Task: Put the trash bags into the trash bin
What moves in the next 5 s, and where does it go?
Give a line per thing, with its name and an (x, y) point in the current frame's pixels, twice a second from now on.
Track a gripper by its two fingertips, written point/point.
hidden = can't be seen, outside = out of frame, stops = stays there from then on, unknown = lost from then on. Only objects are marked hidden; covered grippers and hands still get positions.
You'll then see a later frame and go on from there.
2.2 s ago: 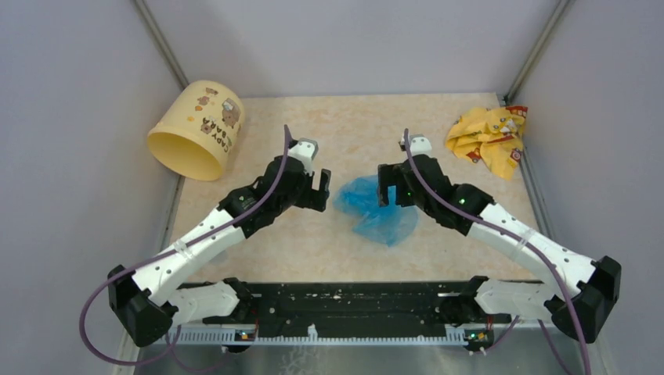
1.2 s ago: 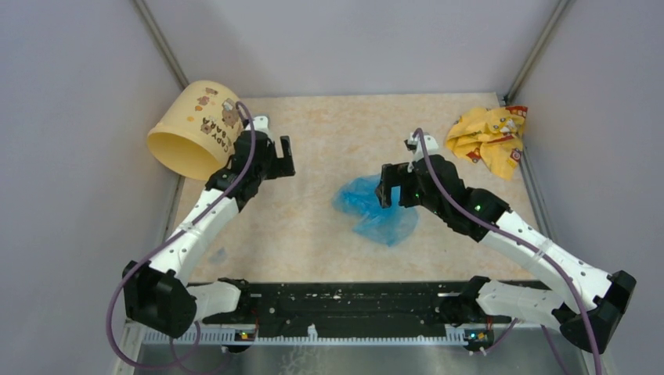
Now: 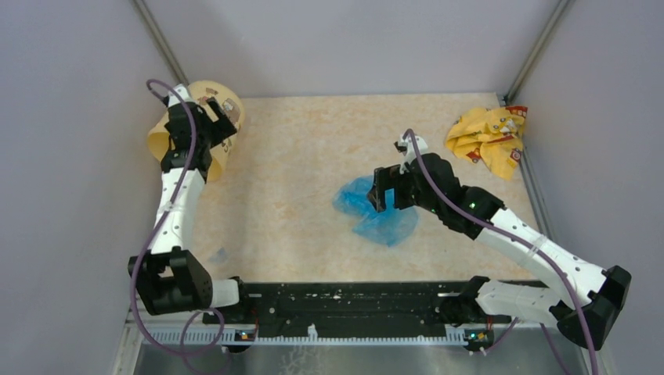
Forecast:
yellow trash bin: (197, 129) (197, 129) (197, 129) (208, 129) (222, 129) (256, 139) (274, 145) (283, 148) (279, 142) (276, 138) (276, 138)
robot's left gripper: (203, 137)/(229, 122) (189, 149)/(210, 130) (199, 142)/(214, 127) (214, 122)/(214, 122) (240, 121)/(240, 121) (283, 145)/(283, 145) (299, 164)/(300, 164) (303, 162)/(311, 167) (291, 140)/(312, 150) (286, 122)/(314, 136) (301, 113)/(332, 126)
robot's right gripper: (368, 195)/(398, 185) (365, 195)/(394, 185) (364, 195)/(392, 183) (363, 195)/(392, 183) (367, 192)/(396, 181) (371, 193)/(401, 182) (371, 195)/(400, 184) (372, 196)/(402, 186) (374, 196)/(405, 186) (383, 193)/(415, 186) (386, 205)/(416, 205)

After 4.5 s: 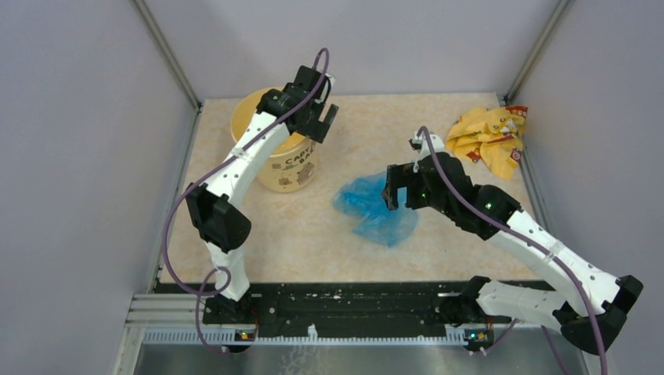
blue plastic trash bag: (378, 209) (379, 207) (380, 204) (382, 204) (385, 202) (388, 194) (389, 197) (389, 206) (382, 203) (406, 190) (446, 169)
robot's left gripper: (287, 122)/(315, 135) (304, 116)/(334, 129) (331, 210)/(354, 223) (347, 226)/(366, 231) (371, 231)/(373, 231) (375, 207)/(375, 207) (374, 208)/(374, 208) (374, 213)/(374, 213) (375, 211)/(375, 211) (375, 206)/(382, 211) (367, 168)/(381, 178)
robot's right gripper: (383, 192)/(415, 186) (386, 207)/(416, 207) (387, 220)/(411, 227) (386, 212)/(405, 219) (394, 214)/(397, 215) (403, 203)/(404, 203) (395, 199)/(420, 201) (395, 201)/(423, 199) (385, 217)/(406, 221) (412, 196)/(412, 196) (421, 139)/(421, 139)

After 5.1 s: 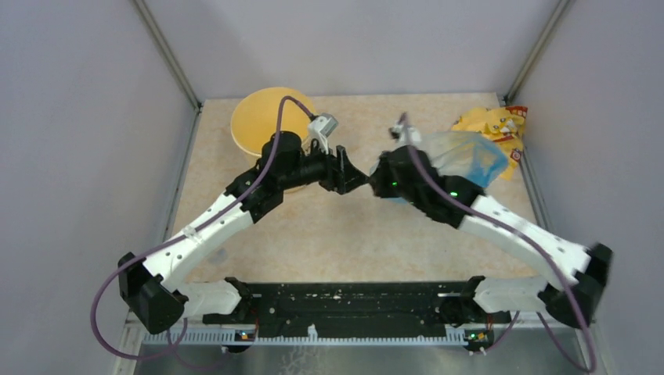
blue plastic trash bag: (454, 165) (420, 219) (403, 228) (391, 222) (385, 219) (380, 201) (377, 198) (391, 129) (394, 116) (393, 151) (380, 174)
robot's left gripper: (354, 170)/(369, 178) (343, 191)/(357, 195) (343, 217)/(353, 220) (352, 222)/(362, 227) (364, 206)/(364, 206) (365, 190)/(365, 190) (366, 192)/(366, 192) (357, 171)/(357, 171) (374, 105)/(374, 105) (358, 150)/(358, 150) (359, 140)/(359, 140)
robot's right gripper: (372, 177)/(372, 177) (361, 199)/(362, 199) (354, 187)/(354, 187) (352, 176)/(352, 176) (348, 169)/(368, 168) (375, 192)/(402, 186) (365, 228)/(383, 224) (401, 176)/(401, 176) (426, 113)/(427, 113) (440, 136)/(441, 136) (438, 174)/(442, 174)

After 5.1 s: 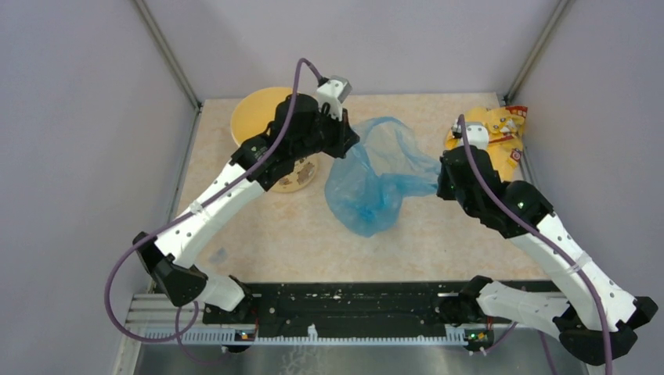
blue plastic trash bag: (378, 177) (376, 158) (416, 117) (398, 161) (381, 191) (378, 196) (379, 195) (387, 191) (396, 196) (401, 193) (417, 190)
robot's left gripper: (357, 136)/(357, 136) (344, 95)/(344, 95) (350, 81)/(350, 81) (349, 144)/(349, 144) (359, 132)/(359, 132) (368, 136)/(368, 136) (367, 134)/(367, 134) (352, 135)/(367, 144) (324, 132)/(349, 143) (304, 124)/(326, 128) (312, 131)/(318, 133)
robot's right gripper: (441, 177)/(446, 177) (464, 152)/(464, 152) (486, 120)/(486, 120) (427, 198)/(427, 198) (411, 190)/(439, 186) (358, 201)/(381, 185) (378, 181)/(378, 181) (406, 153)/(406, 153) (420, 133)/(421, 133) (433, 126)/(433, 126) (441, 123)/(441, 123)

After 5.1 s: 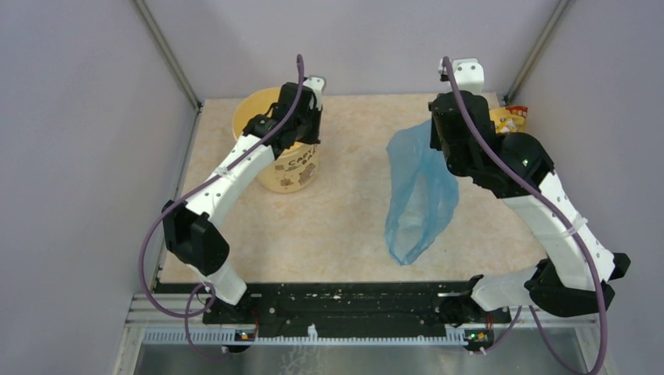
yellow trash bin: (277, 139) (309, 151) (339, 162) stops
blue plastic trash bag: (421, 190) (437, 179) (450, 168) (456, 146) (458, 125) (431, 113) (404, 101) (372, 91) (359, 97) (345, 103) (366, 104)
robot's left gripper: (316, 133)/(317, 134) (347, 149)/(347, 149) (374, 167)/(375, 168) (375, 157)/(385, 163) (373, 157)/(384, 175) (400, 177)/(412, 199) (392, 153)/(393, 153) (319, 101)/(319, 101) (301, 98)/(301, 98) (317, 96)/(317, 96) (335, 96)/(335, 96)
robot's right gripper: (444, 120)/(444, 120) (465, 103)/(466, 103) (489, 79)/(489, 79) (500, 47)/(500, 47) (489, 15)/(489, 15) outside outside outside (371, 26)/(372, 26) (398, 65)/(398, 65) (424, 68)/(424, 68)

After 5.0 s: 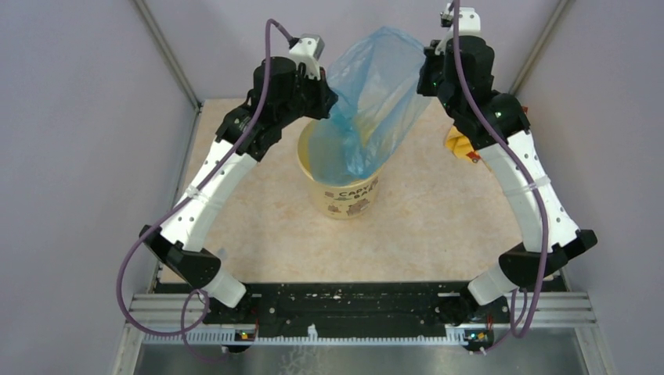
blue plastic trash bag: (367, 104) (345, 115) (362, 111) (353, 117) (344, 131) (345, 131) (346, 129) (346, 131) (346, 133) (344, 139) (342, 141)
robot's left gripper: (335, 96)/(335, 96) (306, 99)/(306, 99) (335, 105)/(335, 105) (322, 107)/(322, 107) (302, 133)/(302, 133) (293, 140)/(306, 141) (299, 111)/(317, 115) (311, 109)/(315, 109) (301, 109)/(301, 109) (292, 129)/(292, 129) (293, 141)/(293, 141)
robot's right gripper: (422, 69)/(423, 69) (390, 92)/(390, 92) (406, 66)/(407, 66) (384, 91)/(384, 91) (387, 117)/(387, 117) (377, 116)/(392, 113) (373, 89)/(394, 81) (377, 88)/(377, 88) (372, 90)/(372, 90) (367, 101)/(370, 100) (369, 104)/(393, 100)

